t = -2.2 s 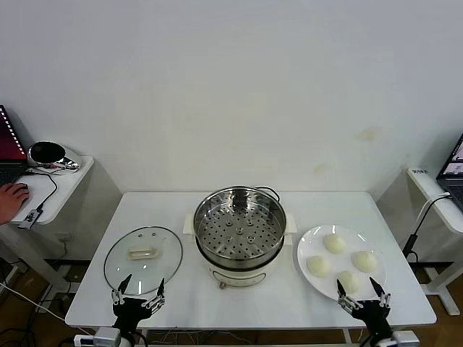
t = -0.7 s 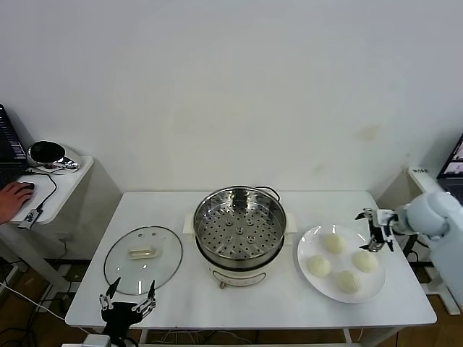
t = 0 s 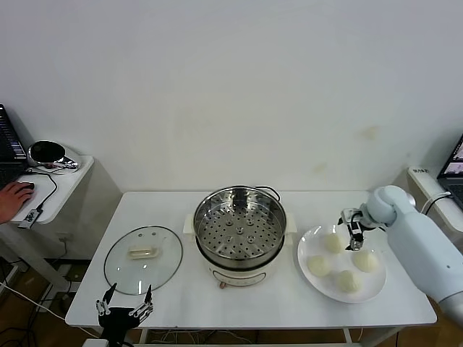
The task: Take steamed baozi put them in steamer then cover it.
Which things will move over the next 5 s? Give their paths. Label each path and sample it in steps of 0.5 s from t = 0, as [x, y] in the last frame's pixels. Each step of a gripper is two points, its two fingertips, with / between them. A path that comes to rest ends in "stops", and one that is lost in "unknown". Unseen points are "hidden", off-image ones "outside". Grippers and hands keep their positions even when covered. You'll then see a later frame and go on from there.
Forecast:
white baozi: [334, 243] [334, 243] [334, 243] [334, 239] [335, 233] [302, 219] [268, 205] [241, 196] [240, 201] [238, 207] [238, 208]
robot's left gripper: [118, 281]/[152, 283] [118, 282]/[152, 284] [119, 282]/[153, 283] [120, 281]/[153, 283] [122, 278]/[156, 280] [117, 271]/[152, 273] [115, 271]/[151, 272] [115, 273]/[150, 274] stops
robot's right gripper: [336, 227]/[343, 250] [333, 230]/[339, 253] [333, 231]/[338, 253] [334, 232]/[338, 249] [328, 213]/[332, 230] [284, 176]/[291, 194] [241, 182]/[257, 195] [231, 198]/[249, 205] [230, 206]/[248, 211] [226, 204]/[249, 211] [229, 187]/[252, 201]

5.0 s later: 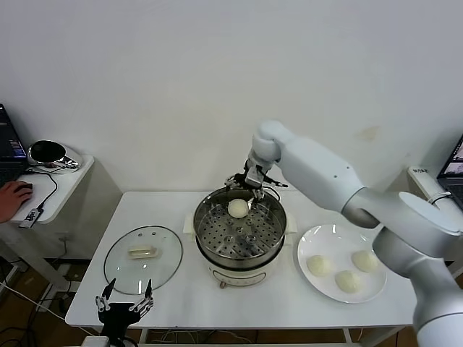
white baozi: [318, 265] [318, 265] [318, 265] [318, 265] [318, 265] [318, 265] [318, 265] [321, 255] [321, 231] [286, 202] [243, 213]
robot's left gripper: [117, 275]/[152, 276] [123, 273]/[157, 275] [126, 275]/[160, 278] [125, 277]/[159, 280] [125, 279]/[159, 281] [125, 280]/[159, 283] [125, 281]/[159, 283] [126, 279]/[160, 282] [126, 272]/[160, 275] [123, 266]/[158, 269] [119, 260]/[154, 262]
robot's right gripper: [229, 187]/[252, 201] [275, 176]/[290, 199] [318, 203]/[325, 227] [319, 231]/[326, 256] [317, 245]/[323, 270] [316, 251]/[322, 276] [317, 255]/[322, 275] [322, 250]/[325, 268] [318, 206]/[322, 225] [269, 190]/[274, 209] [229, 211]/[235, 229]

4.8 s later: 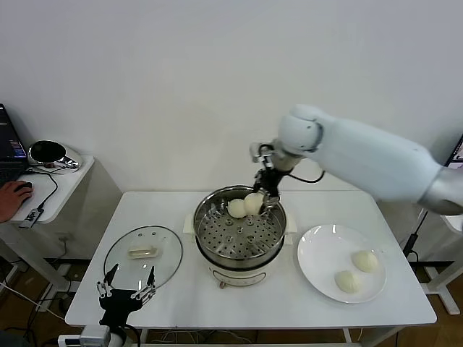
white baozi: [255, 204] [224, 226] [216, 232] stops
robot's left gripper: [119, 261]/[154, 263] [119, 259]/[155, 261] [122, 258]/[157, 260] [123, 258]/[159, 260] [123, 258]/[159, 260] [128, 268]/[163, 271] [129, 275]/[164, 278] [132, 276]/[166, 278] stops
robot's right gripper: [242, 202]/[248, 220] [217, 222]/[223, 239] [211, 224]/[216, 241] [211, 215]/[216, 238] [236, 198]/[244, 223] [306, 211]/[316, 237] [333, 246]/[345, 272] [339, 258]/[350, 284] [342, 264]/[353, 289] [343, 268]/[353, 293] [346, 271]/[353, 291]

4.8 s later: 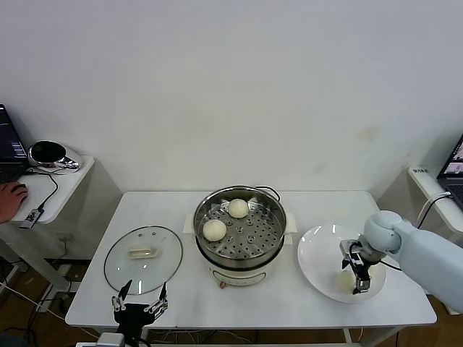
white baozi: [349, 281] [352, 278] [316, 249] [281, 221] [254, 209] [248, 225] [244, 238] [240, 244] [239, 246] stops
robot's left gripper: [133, 278]/[167, 280] [135, 275]/[168, 278] [132, 272]/[166, 274] [124, 271]/[159, 272] [122, 273]/[158, 274] [121, 272]/[156, 273] [121, 271]/[156, 272] [121, 270]/[156, 271] [120, 269]/[155, 270] [125, 266]/[159, 268] [127, 269]/[162, 271]
robot's right gripper: [344, 271]/[353, 293] [348, 266]/[354, 285] [332, 221]/[338, 240] [270, 190]/[281, 208] [238, 208]/[256, 220] [236, 231]/[257, 234] [232, 243]/[252, 242] [226, 252]/[247, 250] [219, 226]/[248, 228] [267, 174]/[287, 196] [328, 196]/[338, 221]

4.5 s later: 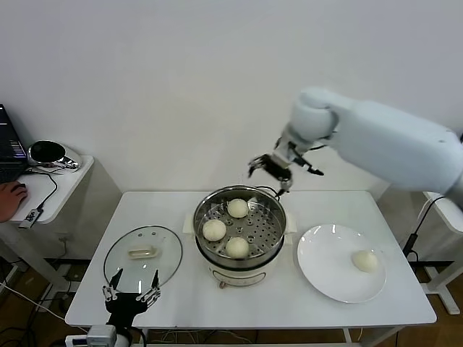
white baozi: [365, 261] [365, 261] [365, 261] [365, 261] [365, 261] [365, 261] [365, 261] [365, 261] [365, 252] [349, 230] [309, 206]
robot's left gripper: [125, 266]/[159, 268] [127, 269]/[162, 271] [128, 273]/[162, 275] [130, 275]/[164, 277] [129, 276]/[163, 278] [130, 277]/[163, 279] [131, 277]/[164, 279] [131, 277]/[165, 278] [133, 275]/[166, 277] [132, 266]/[166, 268] [125, 264]/[160, 266]
robot's right gripper: [267, 174]/[287, 196] [328, 196]/[338, 221] [352, 223]/[361, 247] [356, 238]/[363, 263] [358, 242]/[364, 266] [361, 245]/[367, 269] [364, 248]/[370, 269] [365, 251]/[369, 267] [367, 247]/[370, 261] [347, 213]/[350, 228] [298, 189]/[302, 204]

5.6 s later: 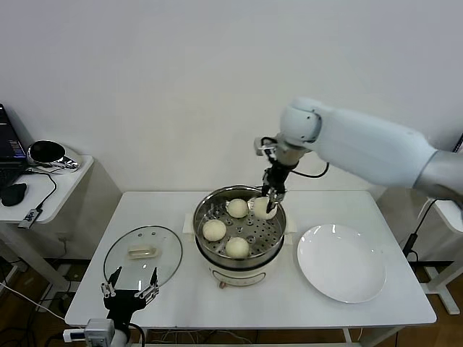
white baozi: [265, 207] [259, 220] [261, 223] stops
robot's left gripper: [123, 264]/[157, 265] [123, 266]/[157, 267] [124, 266]/[158, 267] [125, 266]/[159, 267] [129, 263]/[162, 264] [138, 252]/[170, 254] [131, 241]/[163, 243] [119, 227]/[149, 237] [131, 230]/[145, 246] [139, 236]/[144, 252] [135, 238]/[138, 255]
robot's right gripper: [260, 201]/[264, 215] [258, 213]/[262, 226] [260, 215]/[264, 228] [262, 202]/[268, 225] [277, 173]/[277, 199] [318, 158]/[302, 180] [369, 189]/[344, 197] [385, 246]/[359, 244] [382, 259]/[356, 256] [377, 261]/[350, 259] [374, 264]/[347, 261]

